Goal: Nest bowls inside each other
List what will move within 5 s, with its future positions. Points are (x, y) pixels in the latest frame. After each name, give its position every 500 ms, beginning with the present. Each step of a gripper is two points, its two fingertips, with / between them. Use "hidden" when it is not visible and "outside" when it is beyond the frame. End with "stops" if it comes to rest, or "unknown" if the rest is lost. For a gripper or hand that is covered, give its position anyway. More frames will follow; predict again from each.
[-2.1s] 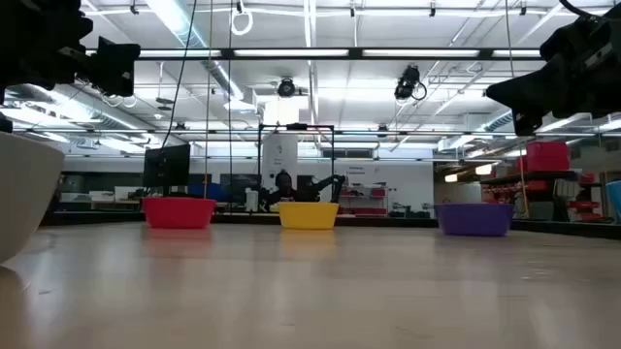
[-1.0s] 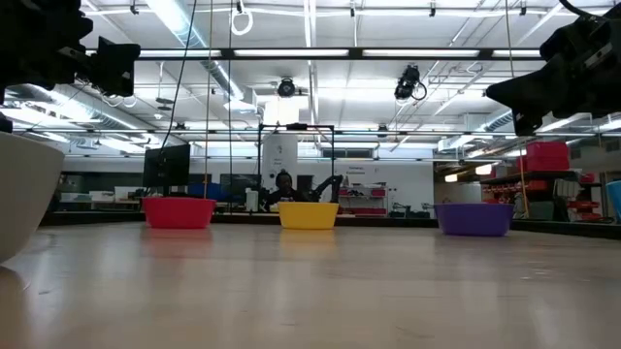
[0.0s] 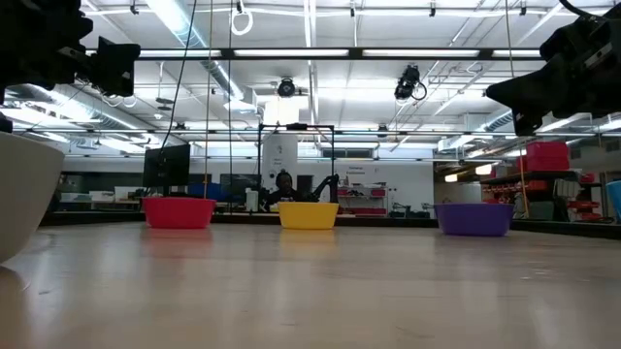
purple bowl: (474, 219) (474, 219) (474, 219) (474, 219) (474, 219) (474, 219) (474, 219) (481, 214) (482, 218) (476, 200) (468, 177)
robot's left gripper: (134, 49)/(89, 26) (134, 49)/(89, 26) (133, 17)/(90, 3) (132, 14)/(90, 1) (134, 22)/outside (143, 66)/(105, 39) (166, 122)/(157, 112) (170, 126)/(163, 118) stops
robot's right gripper: (486, 94)/(484, 95) (486, 94)/(484, 95) (486, 94)/(484, 95) (483, 85)/(482, 86) (487, 73)/(485, 75) (471, 118)/(470, 119) (466, 168)/(467, 172) (474, 201)/(479, 211) (467, 205)/(469, 207) (444, 191)/(444, 191) (423, 148)/(423, 148)

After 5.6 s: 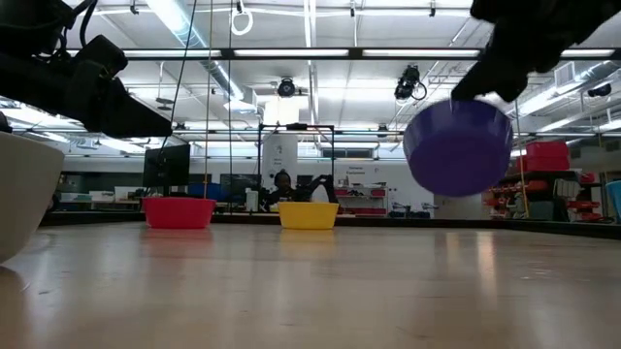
purple bowl: (458, 148) (506, 87) (561, 63) (459, 61) (283, 41) (102, 5) (58, 57) (23, 102) (23, 114) hidden hidden
large white bowl: (21, 194) (21, 194) (21, 194) (21, 194) (21, 194) (21, 194) (21, 194) (25, 194) (34, 194) stops
robot's left gripper: (169, 129)/(168, 122) (169, 134)/(168, 128) (169, 137)/(169, 130) (169, 137)/(169, 131) (169, 137)/(169, 131) (169, 136)/(170, 131) (169, 135)/(171, 129) (169, 135)/(171, 129) (170, 136)/(172, 129) (169, 141)/(171, 135) (169, 141)/(172, 136)
robot's right gripper: (451, 94)/(451, 94) (501, 18)/(501, 18) outside outside outside outside outside outside outside outside (176, 121)/(194, 131)

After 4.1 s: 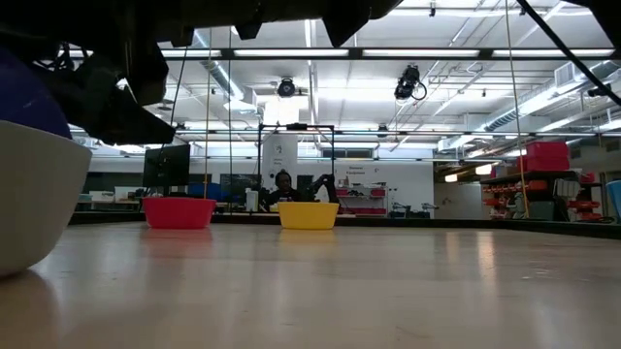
blue bowl: (615, 198) (615, 198) (615, 198) (615, 198) (616, 197) (618, 196) (594, 216) (360, 112) (163, 33) (66, 16) (35, 33)
robot's right gripper: outside outside/(28, 61) (201, 109)/(218, 122) (471, 45)/(460, 71) outside outside outside (379, 138)/(379, 137) outside outside outside

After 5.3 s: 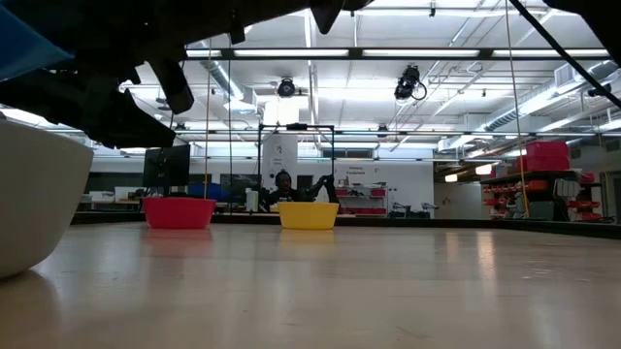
blue bowl: (23, 47) (26, 55) (31, 114) (34, 130) hidden hidden hidden hidden hidden hidden hidden
yellow bowl: (308, 215) (308, 215) (308, 215) (308, 215) (308, 215) (308, 215) (308, 215) (308, 215) (308, 214) (263, 169) (201, 50)
robot's right gripper: outside outside outside outside/(1, 159) (31, 19)/(81, 50) (221, 165)/(233, 162) (282, 179)/(290, 176) (295, 208)/(302, 208) (297, 216)/(297, 216) (249, 162)/(249, 162) outside

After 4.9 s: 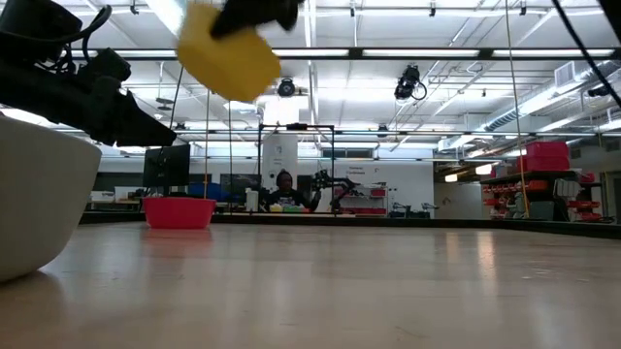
yellow bowl: (227, 53) (99, 37) (63, 41) (60, 92) (76, 95) (81, 146) hidden hidden hidden hidden hidden
large white bowl: (40, 195) (40, 195) (40, 195) (74, 196) (82, 197) (90, 197) stops
robot's right gripper: (215, 38)/(215, 38) outside outside outside outside (16, 135)/(78, 172) outside/(66, 45) outside outside outside (515, 54)/(497, 65)

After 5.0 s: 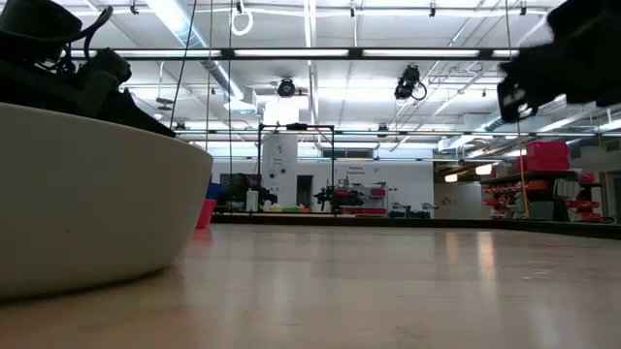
red bowl: (179, 212) (179, 212) (179, 212) (179, 212) (179, 212) (179, 212) (179, 212) (181, 212) (185, 212) (175, 174) (161, 125)
robot's left gripper: (170, 141)/(171, 134) (169, 145)/(171, 140) (169, 146)/(171, 141) (169, 147)/(171, 141) (168, 147)/(171, 141) (165, 183)/(175, 181) (196, 204)/(207, 206) (206, 201)/(217, 205) (205, 202)/(206, 203) (211, 175)/(211, 175) (174, 75)/(174, 75)
robot's right gripper: (515, 54)/(497, 65) (491, 79)/(478, 84) (503, 77)/(493, 82) (475, 100)/(472, 103) (480, 106)/(474, 109) (478, 121)/(473, 126) stops

